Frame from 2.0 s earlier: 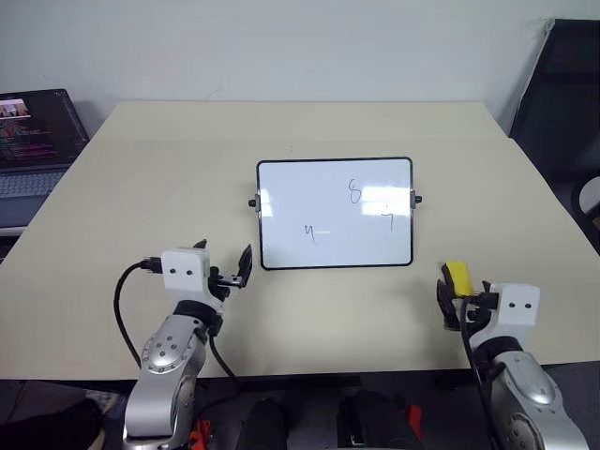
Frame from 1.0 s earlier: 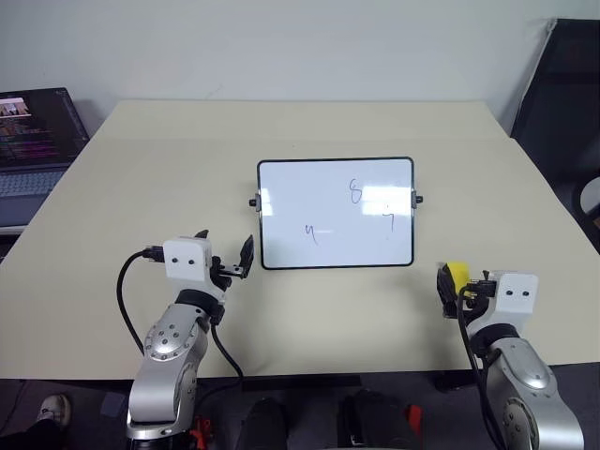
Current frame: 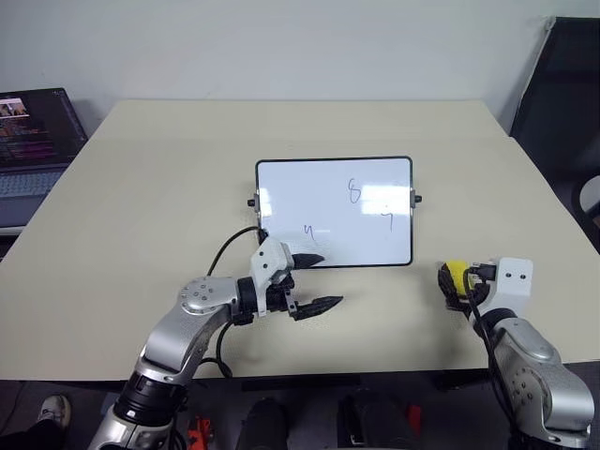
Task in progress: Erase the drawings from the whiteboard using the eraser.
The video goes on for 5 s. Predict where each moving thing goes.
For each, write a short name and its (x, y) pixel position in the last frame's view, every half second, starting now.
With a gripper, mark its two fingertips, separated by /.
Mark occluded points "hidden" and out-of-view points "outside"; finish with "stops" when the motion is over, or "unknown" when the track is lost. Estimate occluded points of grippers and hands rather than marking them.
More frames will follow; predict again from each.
yellow and black eraser: (457, 279) (457, 279) (457, 279) (457, 279) (457, 279) (460, 278) (457, 269) (447, 231) (423, 217) (398, 213) (397, 213)
left gripper: (325, 259)/(343, 297) (328, 265)/(343, 305) (327, 259)/(343, 300) (326, 258)/(343, 298) (325, 255)/(341, 295) (325, 252)/(341, 292) (327, 247)/(344, 288) (323, 223)/(343, 260) (324, 217)/(343, 252) (327, 215)/(347, 251) (330, 217)/(349, 253)
right gripper: (439, 270)/(481, 270) (436, 272)/(479, 271) (435, 273)/(478, 271) (440, 266)/(481, 266) (438, 268)/(479, 267) (447, 273)/(470, 270) (443, 262)/(467, 260) (434, 226)/(458, 223) (409, 213)/(434, 209) (384, 210)/(409, 206) (383, 210)/(407, 206)

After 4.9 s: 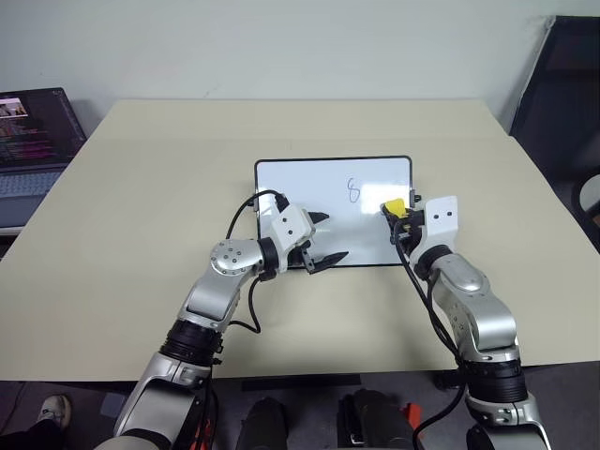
yellow and black eraser: (397, 215) (393, 208) (397, 235) (400, 244) (408, 229) (404, 224) (375, 196) (369, 197) (363, 198) (363, 214) (374, 225)
left gripper: (330, 217)/(349, 252) (330, 217)/(350, 254) (329, 219)/(349, 255) (329, 219)/(349, 255) (326, 217)/(347, 252) (316, 201)/(338, 235) (306, 194)/(329, 228) (307, 195)/(330, 229) (308, 197)/(331, 231) (307, 197)/(330, 231) (296, 211)/(323, 242)
right gripper: (384, 211)/(408, 207) (379, 205)/(402, 201) (383, 233)/(406, 228) (386, 242)/(410, 236) (393, 227)/(416, 223) (389, 221)/(412, 217) (360, 193)/(383, 189) (355, 196)/(377, 190) (350, 199)/(371, 191) (349, 214)/(372, 208) (357, 222)/(380, 216)

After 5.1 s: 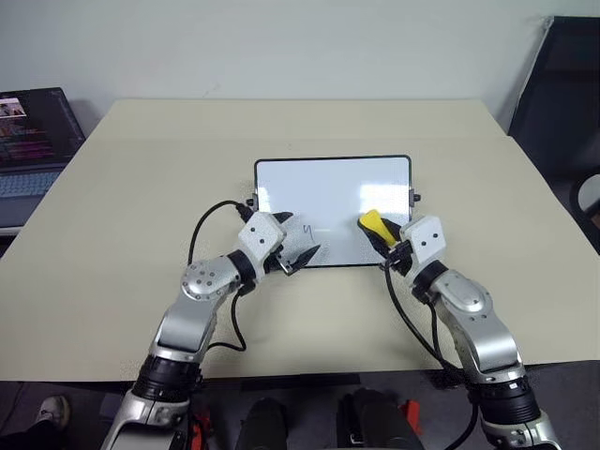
yellow and black eraser: (377, 228) (332, 207) (307, 228) (332, 245) (350, 247) (382, 238) (471, 232) (467, 251) (463, 263) (461, 266) (461, 268)
left gripper: (293, 214)/(321, 245) (274, 242)/(304, 268) (262, 241)/(292, 267) (260, 237)/(292, 262) (261, 233)/(292, 258) (270, 234)/(301, 260) (326, 214)/(352, 248) (346, 232)/(362, 272) (353, 251)/(363, 294) (353, 251)/(363, 294) (317, 229)/(337, 266)
right gripper: (359, 224)/(382, 217) (314, 203)/(337, 197) (294, 229)/(314, 217) (320, 246)/(337, 234) (337, 249)/(355, 237) (364, 234)/(386, 227) (456, 232)/(479, 226) (453, 248)/(476, 244) (449, 260)/(472, 255) (443, 258)/(482, 257) (445, 256)/(488, 258)

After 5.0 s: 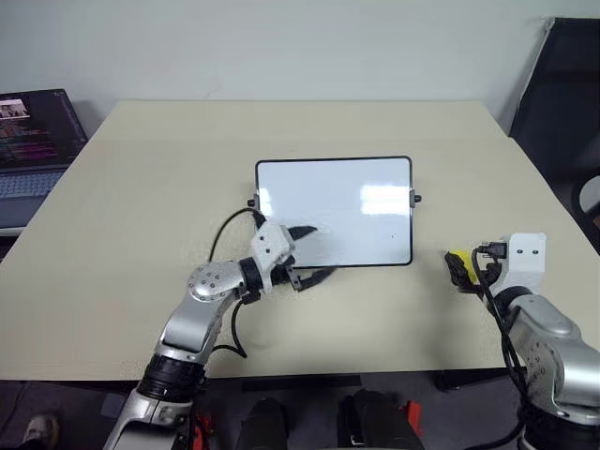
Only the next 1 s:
left gripper: (317, 229)/(337, 266) (240, 237)/(278, 254) (232, 244)/(275, 257)
right gripper: (445, 256)/(488, 258) (455, 274)/(501, 274) (472, 290)/(520, 291)

